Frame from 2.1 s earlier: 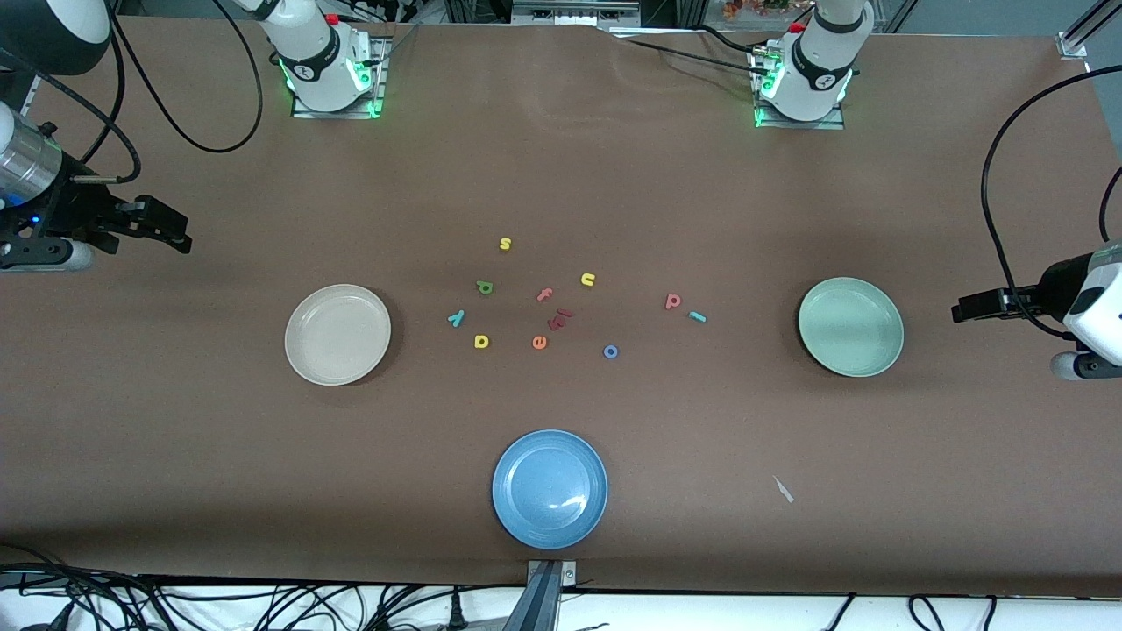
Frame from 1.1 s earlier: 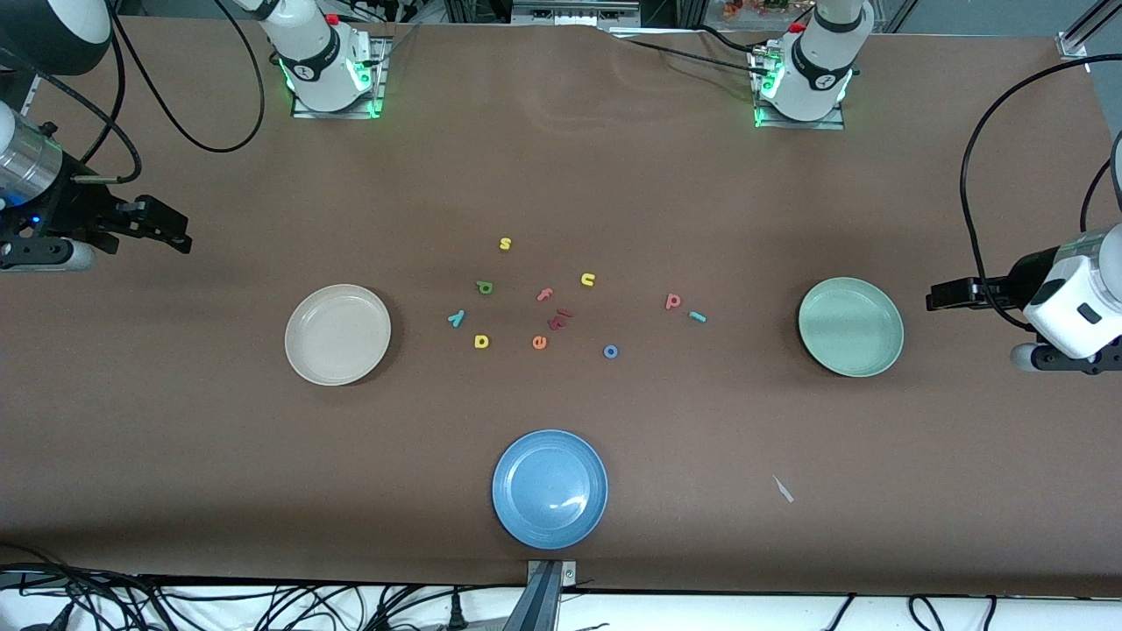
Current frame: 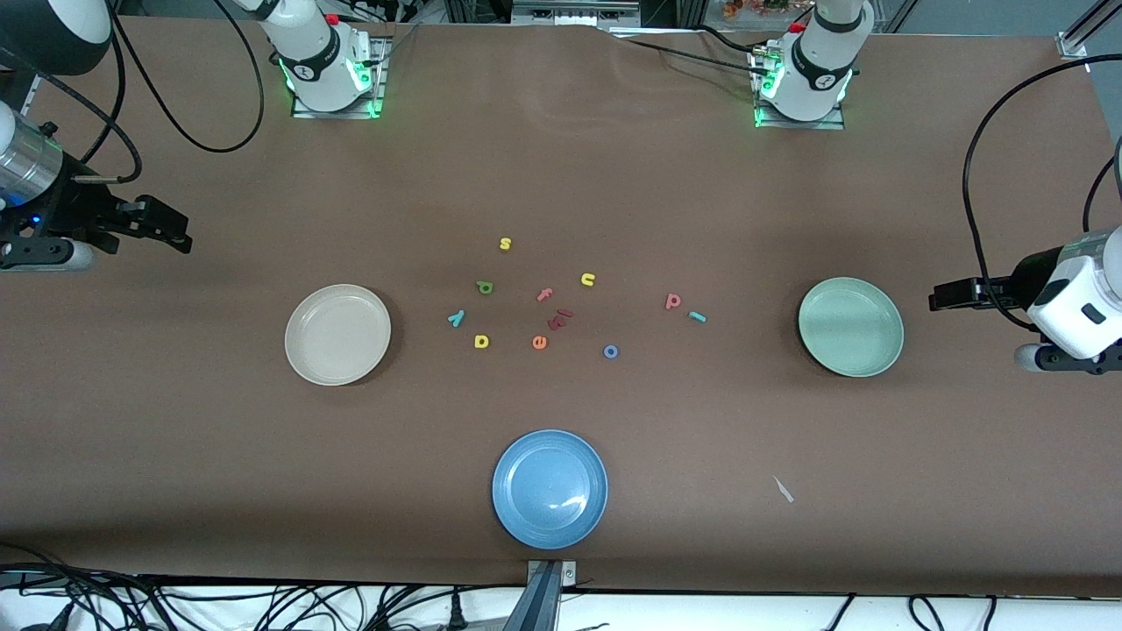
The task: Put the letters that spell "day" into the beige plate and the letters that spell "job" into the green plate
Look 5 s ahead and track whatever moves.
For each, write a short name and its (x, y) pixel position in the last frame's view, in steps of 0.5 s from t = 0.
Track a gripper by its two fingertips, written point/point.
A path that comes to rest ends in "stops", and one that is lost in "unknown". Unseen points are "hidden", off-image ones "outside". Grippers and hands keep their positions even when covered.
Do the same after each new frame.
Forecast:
left gripper: (189, 247)/(186, 224) (189, 247)/(186, 224) (189, 247)/(186, 224) (189, 247)/(186, 224) (189, 247)/(186, 224) (190, 247)/(186, 224) (192, 247)/(189, 224) (211, 249)/(209, 225) (303, 266)/(304, 247) (379, 297)/(385, 283) (447, 324)/(458, 315)
right gripper: (929, 308)/(931, 293) (933, 310)/(934, 293) (938, 310)/(940, 293) (944, 310)/(946, 293) (945, 310)/(947, 293) (943, 310)/(945, 293) (940, 310)/(942, 292) (905, 307)/(907, 291) (807, 322)/(806, 306) (750, 324)/(745, 309) (699, 326)/(693, 312)

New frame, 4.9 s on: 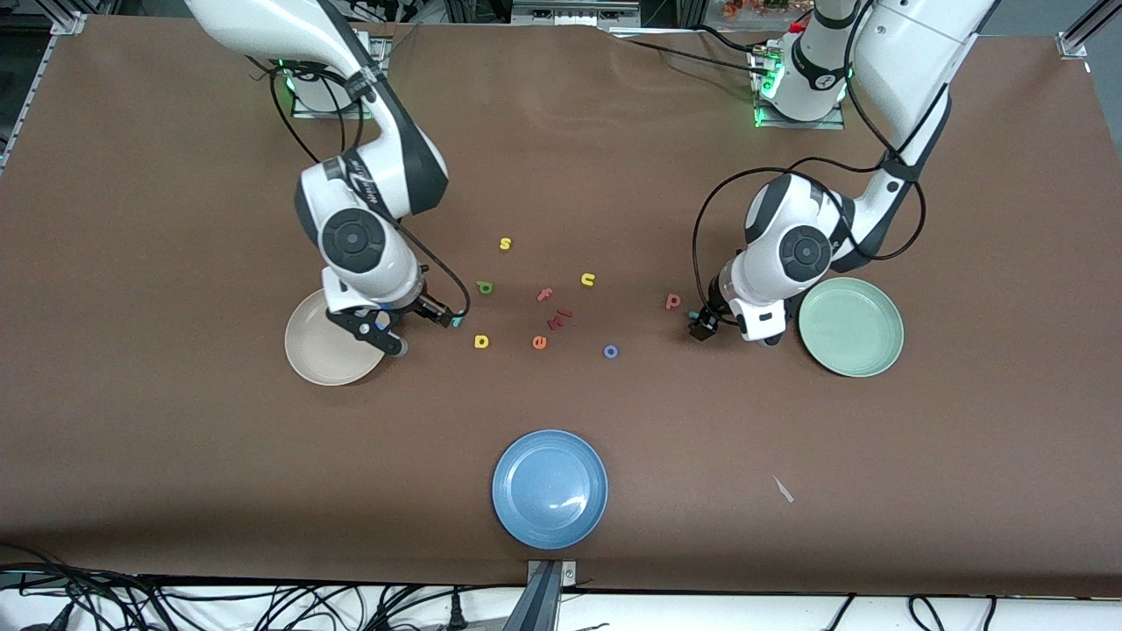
teal letter y: (456, 317) hidden hidden hidden hidden hidden hidden hidden (354, 335) stops
yellow letter d: (480, 342) (480, 342) (480, 342) (480, 342) (480, 342) (480, 342) (480, 342) (480, 342) (480, 342) (471, 346) (455, 353)
teal letter j: (698, 315) hidden hidden hidden hidden hidden (863, 317) stops
left gripper: (447, 324)/(458, 315) (451, 324)/(460, 315) (452, 324)/(461, 315) (452, 323)/(459, 315) (378, 329)/(385, 322) (351, 338)/(358, 331) (383, 335)/(390, 323) (423, 340)/(428, 327) (464, 346)/(465, 331) (473, 352)/(473, 337) (455, 358)/(457, 345)
right gripper: (699, 326)/(692, 312) (699, 324)/(694, 313) (724, 323)/(719, 314) (781, 323)/(778, 314) (868, 317)/(867, 309) (859, 322)/(858, 312) (730, 328)/(725, 315) (706, 320)/(699, 308) (683, 312)/(675, 300) (674, 309)/(665, 298) (675, 310)/(667, 300)

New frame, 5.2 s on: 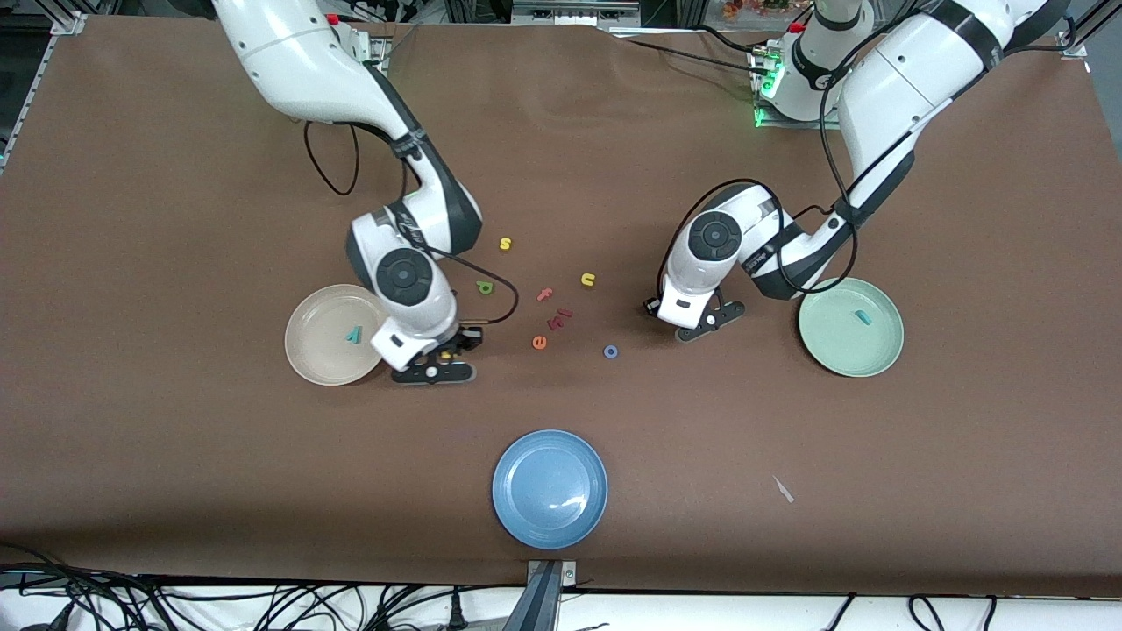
yellow letter d: (447, 356) (391, 342) (334, 328) (326, 326) (326, 326) (326, 326) (326, 326) (326, 326) hidden hidden hidden
left gripper: (447, 361)/(449, 349) (391, 348)/(392, 335) (334, 335)/(335, 321) (379, 319)/(384, 306) (442, 302)/(451, 290) (478, 292)/(490, 281) (478, 292)/(488, 281) (477, 291)/(486, 282) (435, 302)/(443, 293) (365, 320)/(371, 309) (351, 313)/(356, 302)
right gripper: (675, 310)/(668, 301) (741, 316)/(736, 306) (807, 322)/(803, 311) (788, 325)/(783, 314) (753, 328)/(747, 316) (716, 334)/(708, 322) (674, 343)/(666, 332) (633, 353)/(624, 342) (614, 357)/(606, 347) stops

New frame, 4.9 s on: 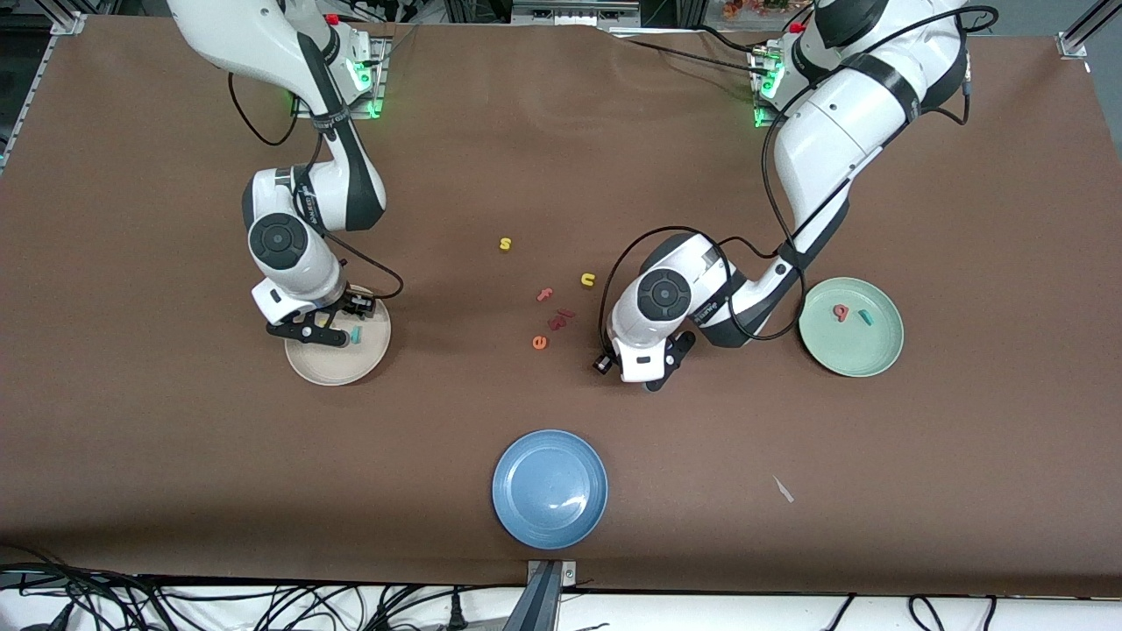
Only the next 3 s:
left gripper: (349, 312)/(354, 301) (366, 302)/(370, 286) (342, 272)/(345, 253) (287, 244)/(287, 220) (230, 219)/(228, 192) (205, 212)/(202, 182) (205, 216)/(202, 184)
right gripper: (614, 356)/(607, 347) (702, 352)/(697, 342) (798, 338)/(794, 328) (849, 346)/(845, 334) (888, 368)/(881, 354) (915, 375)/(909, 358) (938, 359)/(934, 343)

